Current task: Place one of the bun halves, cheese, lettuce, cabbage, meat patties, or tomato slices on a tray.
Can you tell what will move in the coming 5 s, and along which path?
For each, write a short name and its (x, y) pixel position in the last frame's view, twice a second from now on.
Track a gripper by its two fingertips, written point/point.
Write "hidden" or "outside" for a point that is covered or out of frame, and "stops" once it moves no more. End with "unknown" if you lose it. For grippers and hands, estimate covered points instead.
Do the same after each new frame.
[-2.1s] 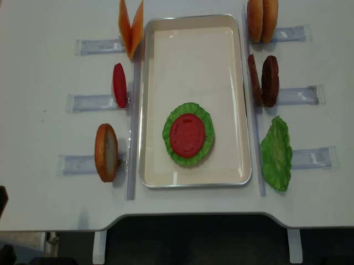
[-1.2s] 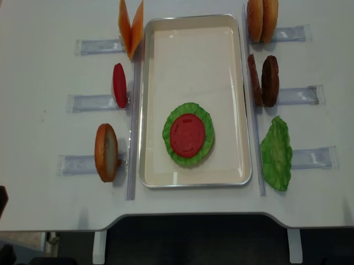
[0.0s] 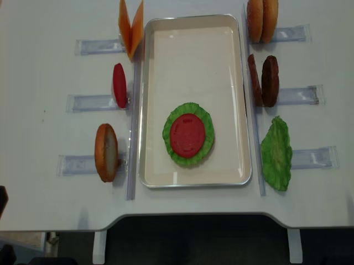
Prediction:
right gripper: outside outside outside outside outside outside outside (334, 39)/(353, 42) (322, 47)/(352, 51) (293, 48)/(326, 48) (264, 49)/(295, 45)

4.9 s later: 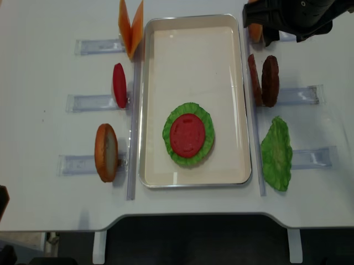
brown meat patty: (255, 80) (255, 80) (255, 80) (255, 80) (255, 80) (255, 80) (255, 80) (255, 80) (255, 80) (257, 81) (260, 86)
right gripper: (267, 46)/(298, 42) (254, 61)/(284, 59) (246, 63)/(276, 63) (238, 60)/(267, 61) (234, 75)/(262, 75) (237, 77)/(264, 76) (237, 81)/(264, 78) (237, 84)/(261, 81) (242, 79)/(258, 77) (250, 76)/(257, 75) (255, 81)/(262, 80)

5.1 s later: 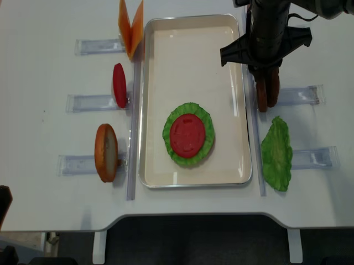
brown meat patty: (261, 87) (261, 72) (233, 81) (197, 96) (170, 119) (170, 123) (175, 123) (179, 124) (180, 126) (182, 127) (186, 130)
right gripper: (256, 82)/(263, 81) (256, 61)/(263, 61) (230, 71)/(237, 71) (196, 88)/(203, 90) (172, 111)/(177, 114) (173, 116)/(178, 119) (178, 117)/(182, 120) (182, 118)/(186, 121) (184, 120)/(188, 123) (186, 121)/(190, 125) (186, 124)/(200, 128)

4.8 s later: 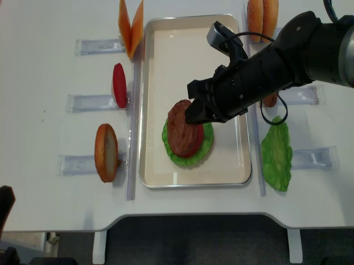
brown meat patty: (183, 128) (188, 132) stops
right gripper: (186, 121)/(191, 125) (186, 126)/(209, 132) (189, 115)/(216, 119) (208, 98)/(237, 96) (227, 80)/(259, 73) (259, 36)/(292, 27) (293, 10)/(326, 3) outside outside outside outside

